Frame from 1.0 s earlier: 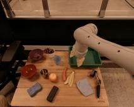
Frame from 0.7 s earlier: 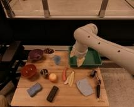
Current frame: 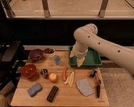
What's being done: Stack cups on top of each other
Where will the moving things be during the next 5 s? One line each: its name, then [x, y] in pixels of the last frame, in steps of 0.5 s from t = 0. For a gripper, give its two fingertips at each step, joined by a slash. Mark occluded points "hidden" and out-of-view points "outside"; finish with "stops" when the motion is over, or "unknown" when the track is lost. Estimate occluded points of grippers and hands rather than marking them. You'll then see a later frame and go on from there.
robot's right gripper: [80, 67]/[72, 57] [80, 67]/[72, 57] [80, 67]/[72, 57] [77, 66]/[69, 57] [73, 67]/[66, 57] [70, 67]/[65, 58] [64, 65]/[60, 56] [62, 64]/[58, 55] [63, 65]/[58, 56] [63, 66]/[59, 57] [62, 66]/[58, 58]

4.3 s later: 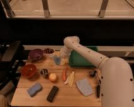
blue translucent cup: [57, 60] [57, 60] [57, 60] [56, 60] [54, 60] [50, 61] [45, 63] [40, 65] [40, 67] [42, 69] [43, 72]
robot's right gripper: [63, 65]/[58, 57] [62, 66]/[58, 57] [61, 67]/[58, 60] [59, 65]/[59, 63] [58, 63]/[58, 62] [53, 64]/[53, 64] [49, 66]/[48, 66] [44, 69]/[43, 68] [45, 72]/[41, 68] [50, 76]/[41, 66] [51, 77]/[42, 67]

